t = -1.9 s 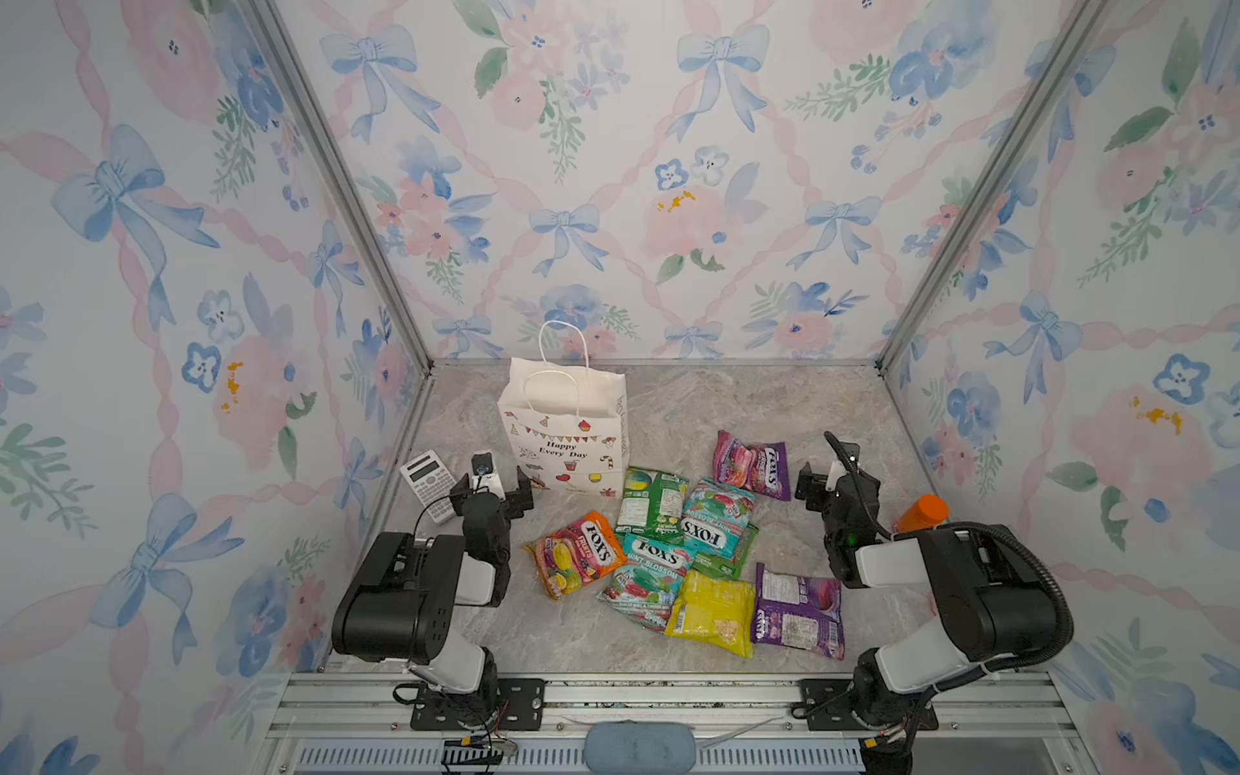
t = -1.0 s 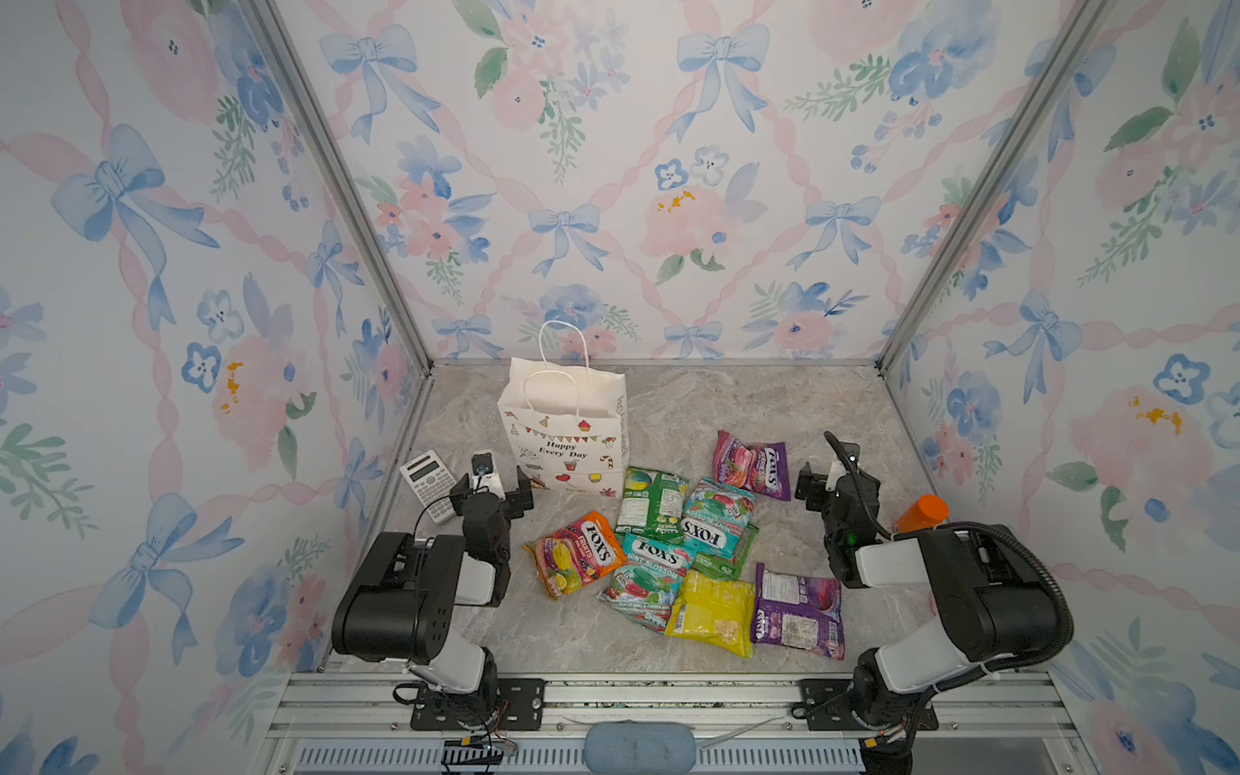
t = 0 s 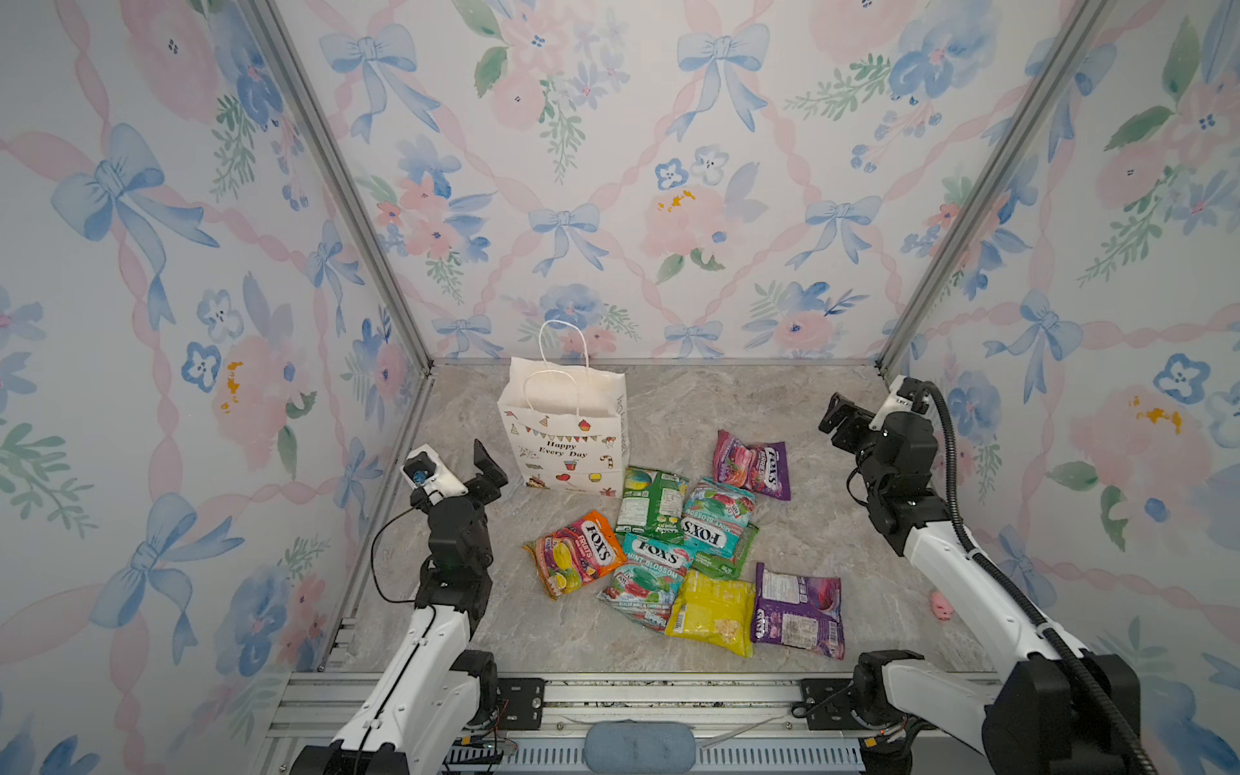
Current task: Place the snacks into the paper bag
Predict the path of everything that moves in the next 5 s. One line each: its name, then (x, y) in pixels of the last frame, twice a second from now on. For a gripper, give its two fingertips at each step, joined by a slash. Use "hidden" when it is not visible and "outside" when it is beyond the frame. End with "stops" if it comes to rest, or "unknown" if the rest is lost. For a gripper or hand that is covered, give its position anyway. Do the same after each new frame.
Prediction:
white printed paper bag: (566, 422) (566, 422) (566, 422) (566, 422) (563, 426) (554, 440) (553, 441) (551, 444) (554, 439) stops
robot's left gripper: (435, 464)/(478, 442) (438, 371)/(478, 356) (485, 353)/(509, 347) (500, 368)/(520, 364) (509, 377)/(509, 377) (479, 406)/(500, 401) (462, 373)/(502, 373) (482, 376)/(516, 384) (490, 378)/(522, 389) (495, 376)/(524, 387) (509, 386)/(520, 390)
robot's right gripper: (833, 398)/(880, 418) (779, 415)/(828, 424) (750, 436)/(798, 438) (746, 439)/(793, 441) (740, 435)/(785, 437) (723, 434)/(766, 435) (714, 431)/(753, 432) stops

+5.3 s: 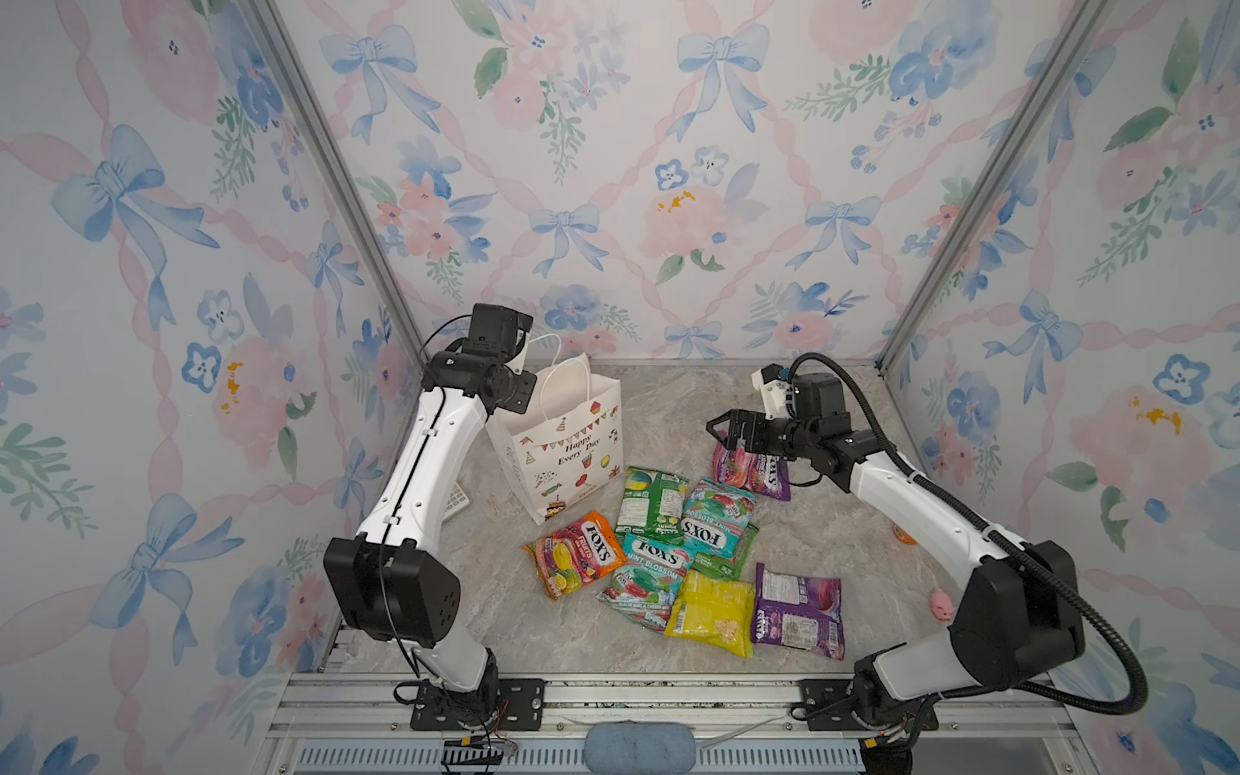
robot's left gripper: (503, 386)/(513, 389) (474, 388)/(513, 396) (473, 400)/(509, 407) (490, 401)/(505, 404) (495, 396)/(503, 397) (489, 396)/(509, 397) (500, 392)/(502, 392) (509, 390)/(509, 390) (511, 392)/(511, 392) (518, 394)/(518, 394) (522, 393)/(522, 393)
robot's right gripper: (709, 426)/(743, 431) (705, 421)/(739, 426) (705, 421)/(738, 426) (704, 422)/(736, 428) (672, 442)/(701, 444) (658, 471)/(687, 473) (664, 495)/(692, 499) (662, 502)/(688, 506) (660, 502)/(683, 509) (663, 502)/(672, 505) (665, 493)/(667, 494)

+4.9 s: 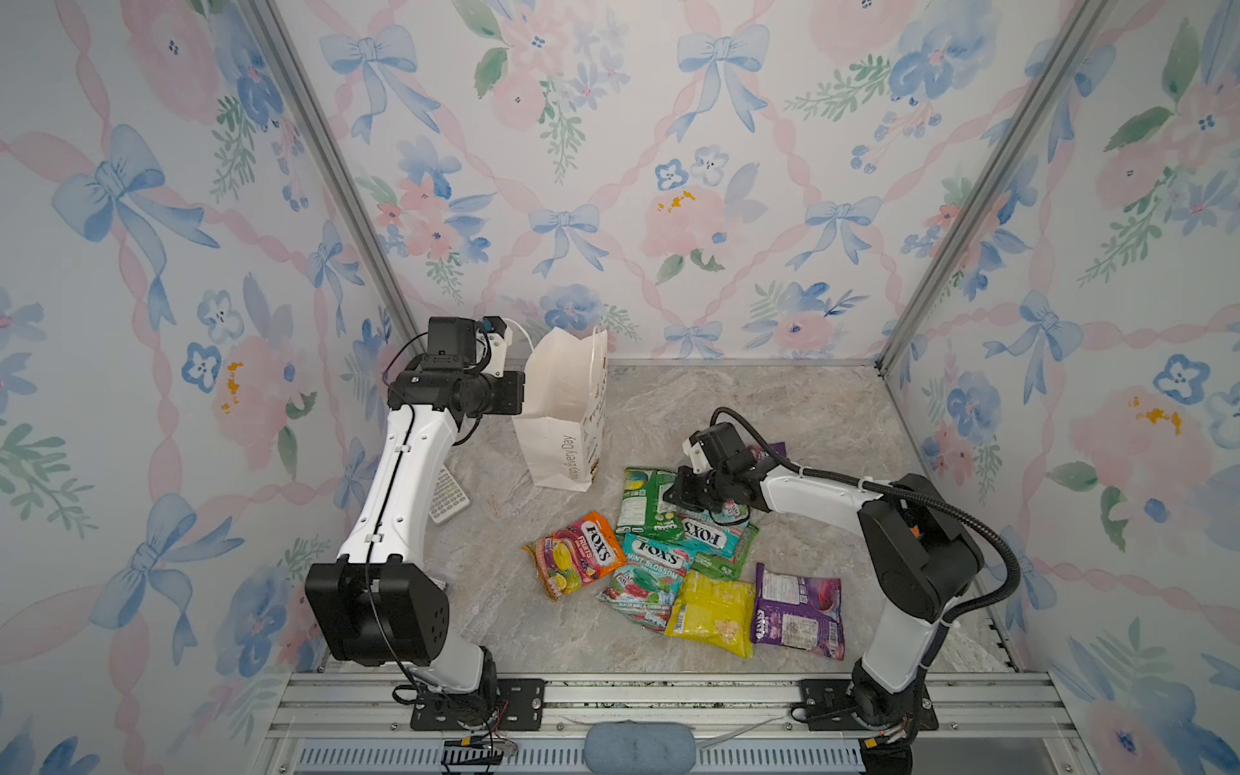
green and yellow snack packet: (651, 502) (670, 441) (684, 376) (681, 303) (643, 261) (594, 271) (582, 298) (598, 316) (590, 327) (571, 343) (567, 349)
robot's right gripper: (664, 498)/(666, 499) (673, 436)/(675, 436) (694, 366)/(697, 365) (688, 301)/(691, 301) (657, 261)/(660, 261) (591, 279)/(593, 278) (590, 312)/(593, 311) (609, 321)/(613, 320) (597, 332)/(600, 332) (577, 344)/(580, 343) (570, 346)/(573, 345)

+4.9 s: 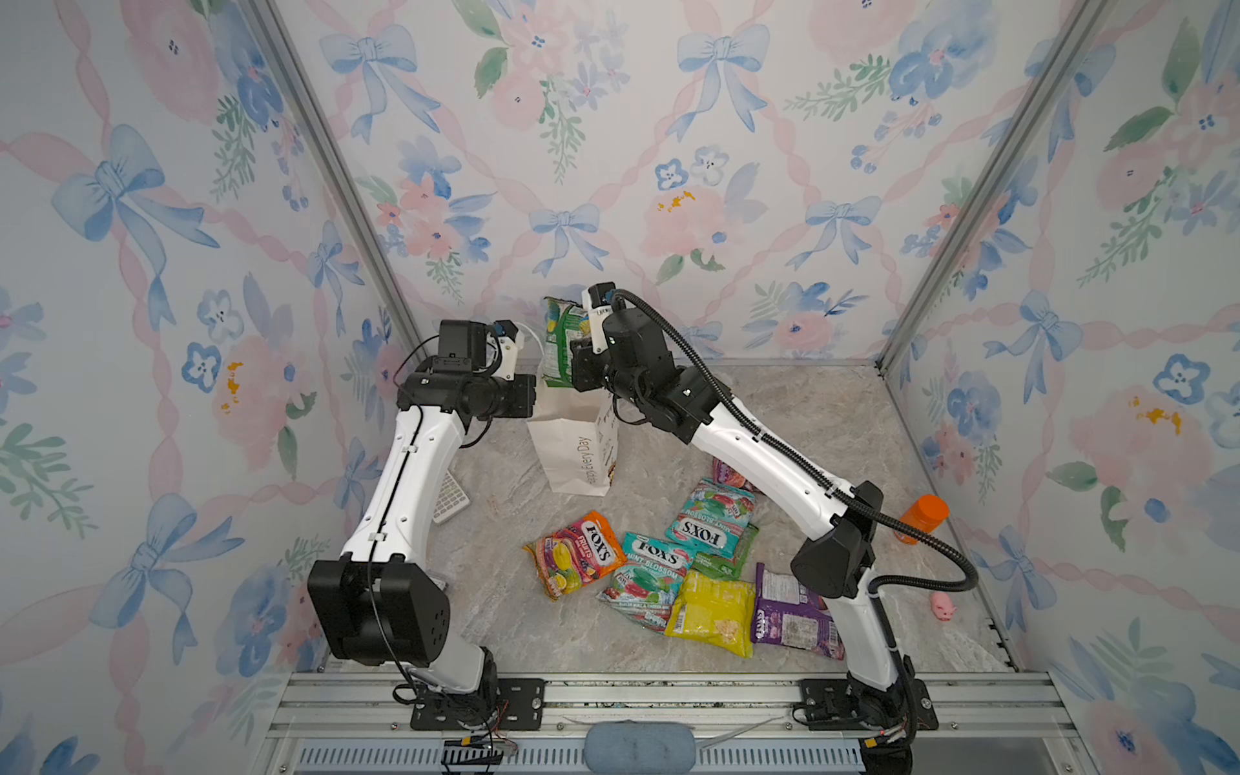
teal Fox's candy packet: (713, 519) (713, 519) (713, 519) (713, 519) (713, 519) (713, 519) (713, 519) (709, 516) (703, 512) (710, 480) (697, 423)
robot's right gripper: (571, 344)/(574, 343) (574, 373)/(577, 373) (566, 362)/(593, 359) (583, 353)/(616, 350) (668, 427)/(701, 426) (727, 510)/(767, 520) (729, 520)/(753, 532) (721, 522)/(742, 535) (724, 521)/(727, 522) (723, 481)/(724, 482) (710, 423)/(711, 423)

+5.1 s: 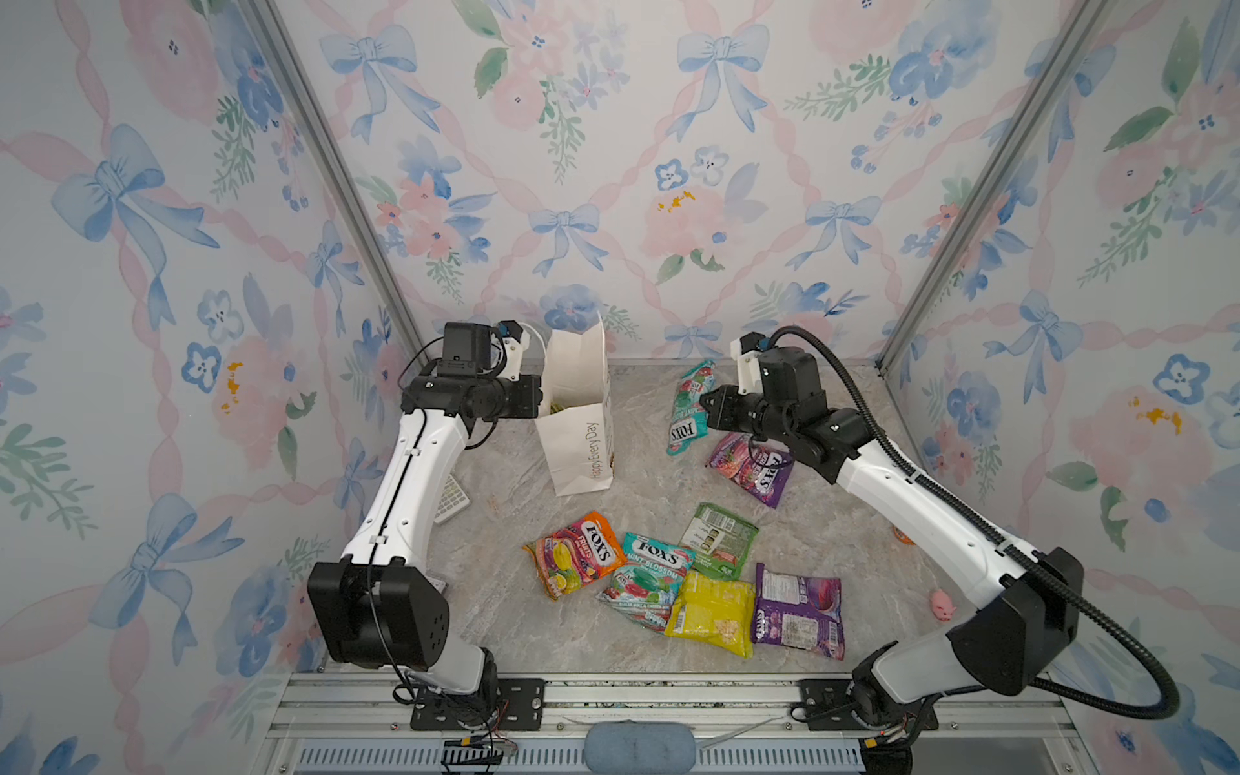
teal Fox's candy packet: (692, 407) (664, 371) (630, 360) (608, 365) (575, 347) (580, 351) (578, 360) (575, 368) hidden hidden hidden
robot's right gripper: (701, 401)/(702, 401) (678, 339)/(679, 339) (642, 355)/(643, 355) (621, 360)/(622, 359) (586, 341)/(588, 341) (584, 340)/(585, 339) (581, 353)/(583, 353) (580, 361)/(582, 360) (582, 355)/(611, 351) (599, 399)/(627, 389) (676, 480)/(717, 473)

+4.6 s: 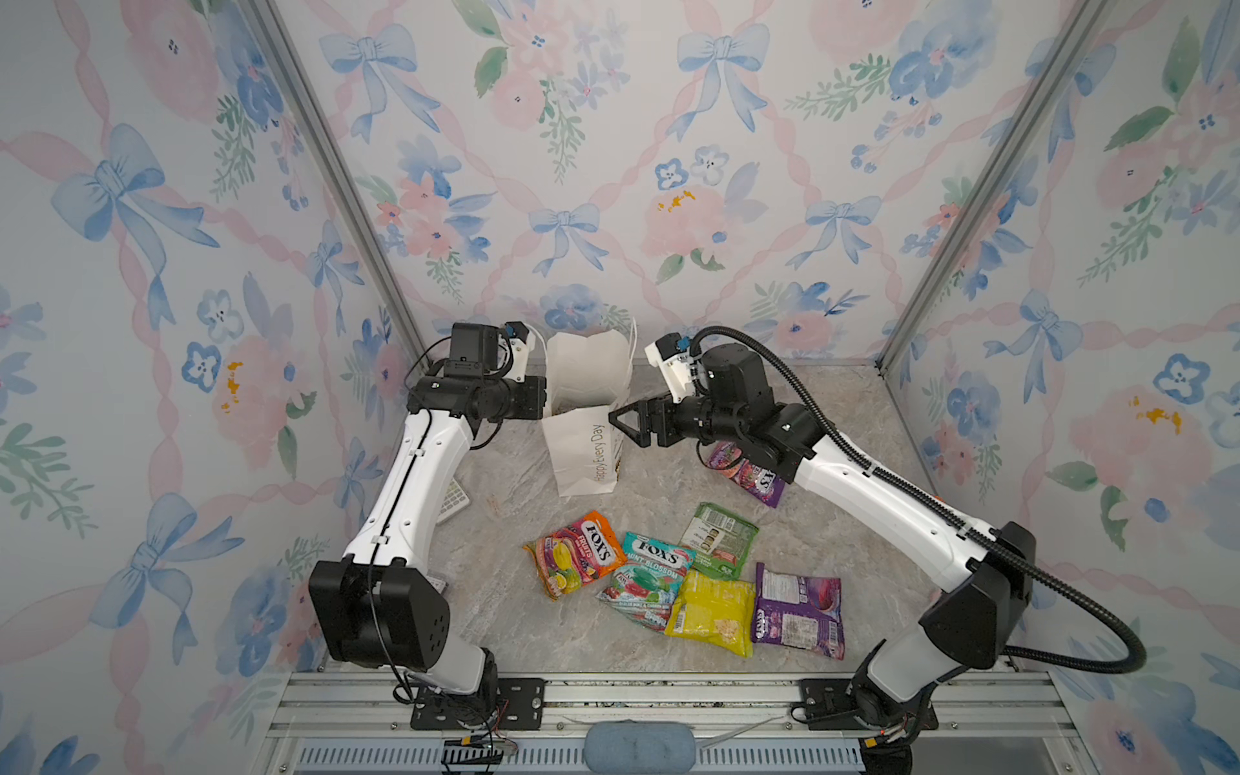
purple and pink Fox's candy packet: (752, 465) (752, 465) (752, 465) (752, 465) (750, 463) (744, 455) (734, 445) (714, 440) (682, 437) (651, 442) (624, 433)
robot's right gripper: (610, 415)/(639, 404) (696, 489)/(737, 487) (772, 472)/(796, 484) (789, 474)/(801, 483) (778, 472)/(785, 479) (779, 469)/(780, 470) (748, 429)/(749, 429) (722, 425)/(723, 426) (692, 416)/(693, 416) (656, 431)/(657, 431) (624, 418)/(625, 418)

